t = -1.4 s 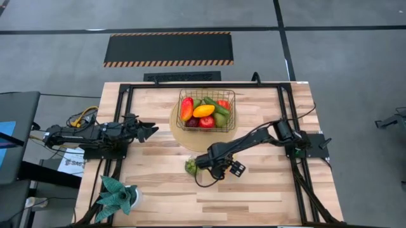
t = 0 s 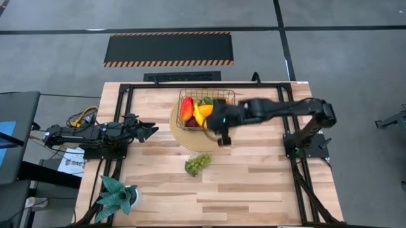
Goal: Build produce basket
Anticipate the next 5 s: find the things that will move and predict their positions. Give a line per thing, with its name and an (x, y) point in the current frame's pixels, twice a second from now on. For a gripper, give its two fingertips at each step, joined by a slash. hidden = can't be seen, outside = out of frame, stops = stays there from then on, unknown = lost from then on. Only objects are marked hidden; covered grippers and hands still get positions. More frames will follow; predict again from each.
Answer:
yellow banana: (204, 118) (202, 113) (209, 121) (211, 122) (211, 123) (211, 123) (211, 123) hidden (211, 123) stops
green grape bunch: (197, 164) (197, 164) (197, 164) (197, 164) (197, 164) (197, 164) (196, 157) (193, 138) (206, 101) (214, 98) (214, 99)
robot's right gripper: (209, 131)/(208, 124) (205, 118)/(204, 112) (211, 128)/(209, 121) (211, 126)/(209, 116) (196, 139)/(193, 128) (200, 171)/(194, 159) (202, 171)/(197, 159) (195, 154)/(193, 148) (208, 94)/(209, 88) (214, 105)/(216, 99) (212, 106)/(215, 94)

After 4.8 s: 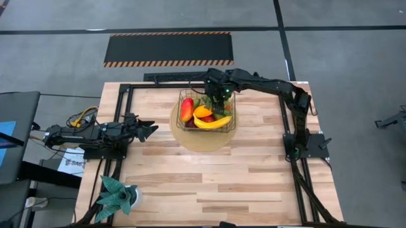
robot's left gripper: (153, 122)/(157, 126) (152, 120)/(155, 123) (138, 104)/(140, 110) (137, 106)/(140, 112) (138, 112)/(142, 120) (150, 120)/(153, 128) (155, 123)/(157, 130) stops
robot's right gripper: (213, 107)/(216, 97) (214, 100)/(218, 87) (246, 91)/(250, 75) (264, 110)/(267, 97) (251, 125)/(253, 115) (250, 123)/(253, 114) (249, 127)/(252, 118) (250, 123)/(254, 116) stops

